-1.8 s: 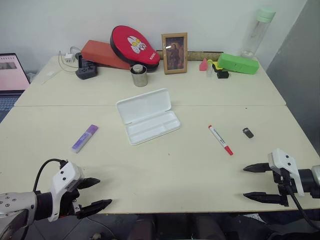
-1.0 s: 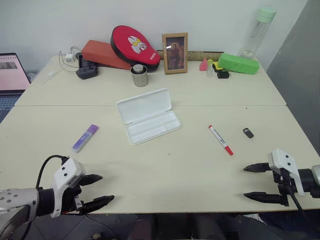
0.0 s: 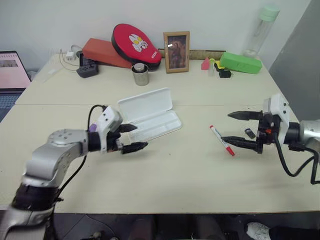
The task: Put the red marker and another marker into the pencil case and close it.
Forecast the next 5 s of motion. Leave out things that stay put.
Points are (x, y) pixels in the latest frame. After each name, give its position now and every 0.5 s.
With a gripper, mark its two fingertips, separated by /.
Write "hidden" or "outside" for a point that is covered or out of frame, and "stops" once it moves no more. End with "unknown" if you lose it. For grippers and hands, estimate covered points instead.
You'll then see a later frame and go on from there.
white pencil case: (149, 116) (149, 116) (149, 116) (149, 116) (153, 123) (153, 131) (153, 136) stops
left gripper: (138, 127)/(148, 143) (146, 128)/(156, 142) (154, 129)/(161, 141) (153, 134)/(156, 137) (154, 143)/(157, 146) (153, 152)/(155, 155) (152, 156)/(154, 160) (151, 146)/(154, 156) (149, 137)/(155, 153) (138, 119)/(149, 136) (88, 112)/(106, 121)
right gripper: (227, 115)/(221, 138) (225, 110)/(217, 134) (223, 107)/(214, 131) (223, 106)/(214, 131) (222, 106)/(214, 131) (221, 111)/(214, 137) (219, 115)/(214, 142) (218, 114)/(213, 141) (216, 112)/(212, 140) (213, 109)/(209, 137) (208, 105)/(205, 134)

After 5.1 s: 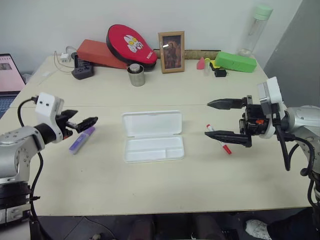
red and white marker: (221, 140) (221, 140) (221, 140) (220, 139) (193, 139) (173, 139) (156, 140) (156, 142) (156, 144) stops
left gripper: (78, 111)/(98, 118) (134, 116)/(143, 138) (143, 117)/(150, 142) (144, 116)/(150, 142) (120, 128)/(130, 150) (107, 131)/(119, 152) (98, 132)/(113, 152) (89, 131)/(105, 146) (78, 131)/(96, 139) (77, 136)/(94, 139) (79, 135)/(92, 138)
right gripper: (207, 104)/(204, 133) (230, 113)/(217, 128) (222, 127)/(211, 140) (221, 135)/(216, 140) (195, 136)/(193, 142) (174, 136)/(173, 142) (155, 136)/(155, 142) (157, 125)/(156, 138) (160, 111)/(157, 132) (163, 99)/(159, 127) (166, 97)/(161, 125)

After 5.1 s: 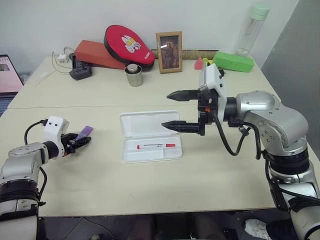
purple highlighter: (80, 140) (99, 151) (133, 148) (143, 149) (141, 151) (142, 155) stops
small black eraser: (244, 131) (244, 131) hidden hidden hidden hidden (244, 131) (245, 131) (246, 130) (209, 138) (177, 147)
left gripper: (79, 135)/(91, 138) (97, 147)/(105, 153) (133, 143)/(138, 152) (145, 144)/(148, 153) (143, 145)/(145, 156) (150, 143)/(150, 163) (194, 104)/(203, 125) (200, 100)/(211, 123) (202, 98)/(213, 121) (163, 119)/(172, 143) (130, 132)/(137, 157)
right gripper: (166, 97)/(162, 124) (174, 95)/(168, 122) (185, 108)/(180, 135) (190, 111)/(183, 137) (193, 110)/(185, 136) (194, 114)/(186, 140) (250, 121)/(233, 130) (250, 123)/(240, 131) (246, 127)/(243, 131) (209, 136)/(207, 140) (175, 145)/(174, 149)

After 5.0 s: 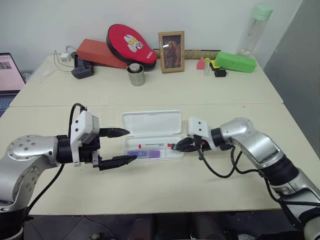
white pencil case: (153, 136) (153, 136) (153, 136) (153, 136) (153, 136) (152, 138) (151, 143) (151, 147) stops
small black eraser: (177, 147) (175, 150) (170, 152) (170, 152) (170, 152) (170, 152) (170, 152) hidden hidden hidden hidden
left gripper: (130, 132)/(137, 157) (133, 129)/(141, 154) (134, 126)/(142, 151) (121, 118)/(134, 140) (99, 101)/(115, 120) (98, 106)/(115, 123) (102, 108)/(117, 128) (115, 120)/(126, 143) (114, 125)/(124, 146) (96, 121)/(111, 136) (77, 117)/(97, 125)
right gripper: (175, 145)/(174, 149) (174, 146)/(173, 153) (169, 134)/(170, 151) (161, 102)/(161, 125) (160, 92)/(157, 101) (160, 103)/(159, 105) (161, 120)/(160, 122) (162, 139)/(162, 142) (170, 142)/(169, 145) (188, 128)/(185, 134) (206, 113)/(201, 122)

